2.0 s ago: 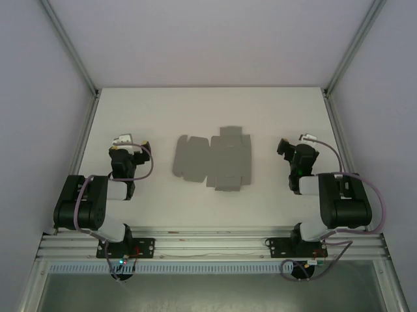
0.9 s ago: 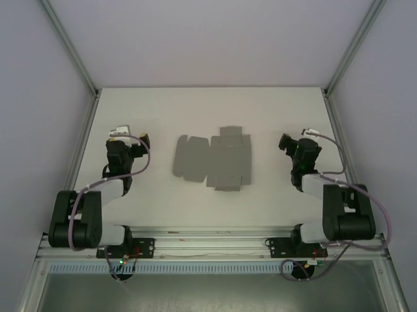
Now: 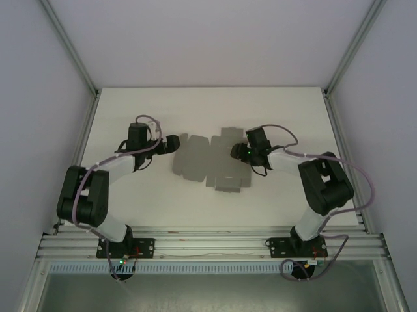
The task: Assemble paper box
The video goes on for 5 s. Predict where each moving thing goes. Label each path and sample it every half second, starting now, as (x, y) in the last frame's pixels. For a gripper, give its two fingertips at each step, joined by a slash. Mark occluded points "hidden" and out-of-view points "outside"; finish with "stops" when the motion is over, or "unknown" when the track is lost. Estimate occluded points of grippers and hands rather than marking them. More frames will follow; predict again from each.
grey cardboard box: (214, 159) (215, 155) (217, 145) (218, 133) (218, 128) (217, 128) (213, 146) (208, 165) (206, 168) (205, 167) (205, 164)
left gripper: (179, 140)/(179, 145) (189, 145)/(189, 148) (190, 138)/(189, 141) (189, 129)/(188, 131) (187, 126)/(186, 128) (186, 127)/(184, 129) (191, 123)/(190, 126) (197, 119)/(196, 122) (202, 124)/(200, 128) (208, 132)/(205, 137) (192, 139)/(191, 143)
right gripper: (232, 151)/(232, 154) (231, 148)/(231, 151) (239, 146)/(239, 149) (248, 144)/(249, 146) (253, 142)/(254, 144) (254, 139)/(255, 142) (240, 143)/(241, 145) (226, 146)/(227, 149) stops

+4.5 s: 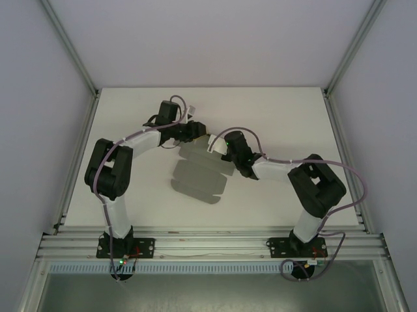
grey cardboard box: (205, 167) (205, 164) (205, 161) (203, 159) (203, 155) (203, 157) (218, 158) stops
left gripper: (208, 132)/(205, 137) (192, 139)/(191, 143) (177, 146)/(177, 150) (188, 147)/(187, 150) (192, 146)/(191, 149) (193, 146)/(192, 149) (187, 143)/(187, 147) (178, 132)/(179, 136) (189, 141)/(189, 144) (197, 145)/(196, 148) (199, 150)/(198, 152)
right gripper: (223, 148)/(224, 150) (224, 146)/(225, 149) (225, 144)/(227, 147) (227, 143)/(228, 145) (230, 139)/(231, 142) (228, 142)/(229, 144) (229, 135)/(231, 137) (223, 132)/(226, 132) stops

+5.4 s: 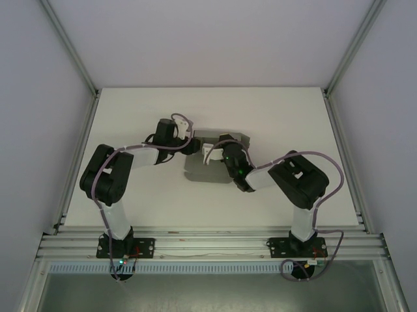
grey cardboard box: (216, 155) (211, 155) (211, 160) (215, 166) (215, 167) (214, 167) (213, 165) (213, 161) (213, 156) (212, 151) (207, 148)
left gripper: (201, 146)/(199, 148) (200, 146)/(198, 148) (203, 150)/(201, 151) (206, 154)/(204, 156) (207, 156)/(205, 158) (208, 156)/(206, 158) (208, 154)/(206, 156) (208, 151)/(206, 153) (208, 148)/(206, 150) (207, 143)/(205, 145) (207, 138)/(205, 140)
right gripper: (222, 133)/(225, 133) (225, 132)/(228, 133) (225, 127)/(227, 130) (217, 132)/(218, 135) (212, 138)/(213, 141) (211, 138)/(212, 141) (210, 137)/(211, 140) (217, 138)/(218, 141) (230, 142)/(230, 145) (236, 142)/(237, 146) (233, 139)/(234, 142)

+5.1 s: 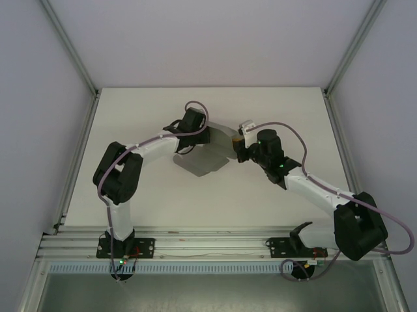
left gripper: (207, 137)/(205, 139) (204, 136)/(202, 138) (204, 134)/(203, 136) (205, 135)/(203, 137) (200, 139)/(198, 141) (194, 141)/(192, 142) (193, 139)/(191, 141) stops
right gripper: (233, 138)/(234, 142) (229, 140)/(231, 144) (228, 142)/(230, 145) (230, 142)/(231, 145) (229, 139)/(231, 143) (228, 133)/(229, 137) (225, 123)/(226, 127) (223, 126)/(231, 130) (235, 135)/(263, 138) (238, 142)/(273, 146) (224, 138)/(232, 142)

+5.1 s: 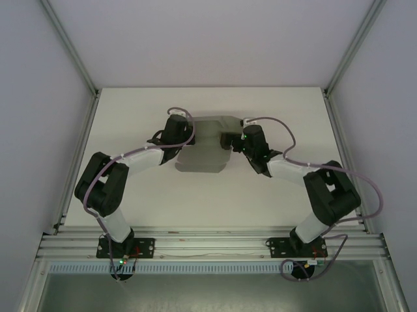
right gripper: (221, 136)/(222, 140) (218, 136)/(218, 140) (238, 135)/(239, 139) (236, 139)/(240, 136) (223, 141)/(230, 134) (217, 135)/(219, 137) (214, 133)/(216, 133) (220, 135)/(223, 135) (223, 134)/(226, 135) stops

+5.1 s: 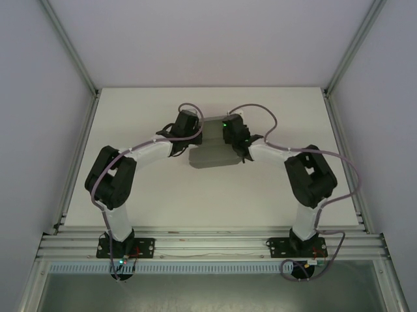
grey cardboard box: (214, 142) (210, 142) (207, 141) (206, 141) (210, 140) (213, 140) (215, 139) (215, 141) (208, 155) (203, 179) (208, 170)
left gripper: (200, 135)/(198, 136) (196, 134)/(194, 136) (192, 133)/(191, 135) (191, 133)/(189, 134) (193, 134)/(191, 135) (195, 134)/(193, 136) (198, 133)/(196, 135) (200, 134)/(198, 135) (199, 142)/(197, 143) (206, 164)/(204, 163) (212, 166)/(212, 164)
right gripper: (225, 133)/(228, 133) (222, 132)/(225, 133) (219, 131)/(221, 133) (218, 130)/(220, 132) (220, 130)/(221, 132) (221, 130)/(223, 131) (222, 127)/(224, 129) (224, 124)/(225, 126) (231, 121)/(232, 124) (255, 137)/(257, 140) (258, 138)/(260, 141)

